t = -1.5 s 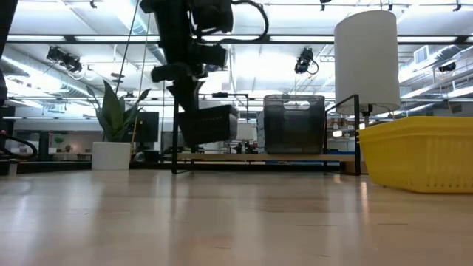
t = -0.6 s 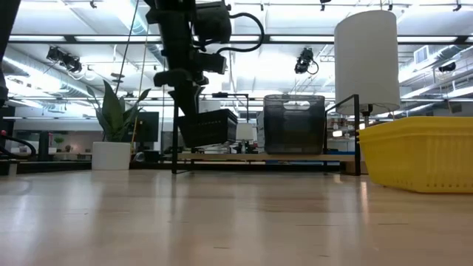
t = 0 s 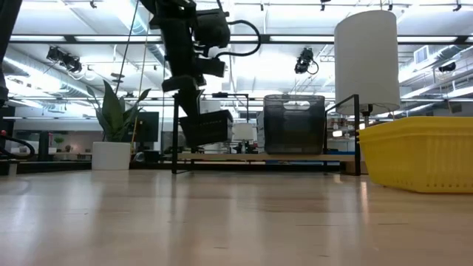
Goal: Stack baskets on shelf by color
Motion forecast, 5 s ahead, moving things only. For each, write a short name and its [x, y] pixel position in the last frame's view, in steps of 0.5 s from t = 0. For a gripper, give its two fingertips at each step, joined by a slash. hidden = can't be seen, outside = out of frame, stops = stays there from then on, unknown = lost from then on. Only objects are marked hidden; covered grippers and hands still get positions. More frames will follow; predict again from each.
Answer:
dark gray mesh bin: [293, 125] [293, 125] [293, 125] [296, 125] [303, 126] [308, 126] stops
robot's left gripper: [197, 121]/[197, 121] [203, 117]/[201, 120] [243, 107]/[245, 108] [258, 126]/[260, 128] [267, 121]/[269, 123] [275, 115]/[276, 116] [254, 83]/[254, 83] [218, 85]/[218, 85] [175, 52]/[175, 52] [162, 29]/[161, 28] [145, 32]/[145, 32]
robot's right gripper: outside outside outside outside outside outside outside outside [361, 81]/[361, 84] [357, 106]/[375, 114] [364, 159]/[383, 156]

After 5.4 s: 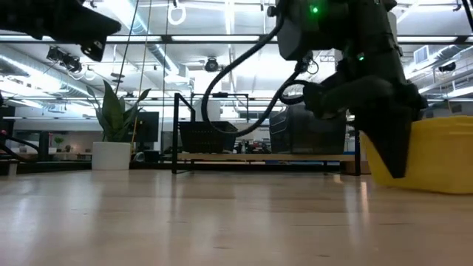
yellow plastic basket: [434, 154] [331, 84] [266, 70] [254, 89] [257, 95] [260, 103] [260, 117] [259, 132] [257, 135] stops
robot's left gripper: [122, 28]/[121, 27] [105, 30]/[104, 29] [105, 21]/[104, 20] [106, 26]/[104, 24] [105, 26]/[104, 25] [105, 27]/[104, 26] [105, 27]/[104, 26] [105, 27]/[104, 26] [105, 27]/[104, 25] [105, 27]/[104, 25] [103, 46]/[102, 44]
robot's right gripper: [397, 181]/[403, 179] [319, 91]/[319, 91] [251, 77]/[251, 77] [247, 99]/[247, 98] [256, 106]/[256, 106] [250, 103]/[250, 103] [253, 126]/[253, 126] [250, 132]/[251, 132] [251, 125]/[253, 123] [246, 89]/[250, 89] [259, 65]/[261, 72]

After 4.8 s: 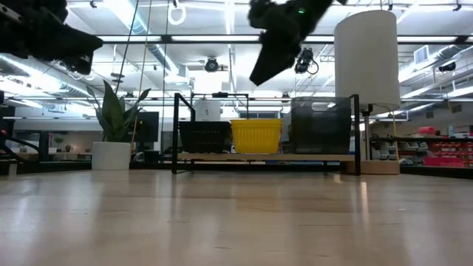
robot's right gripper: [250, 80]/[253, 84] [291, 51]/[289, 62] [336, 38]/[332, 53] [345, 55]/[342, 64] [346, 63]/[344, 71] [343, 68]/[342, 74] stops

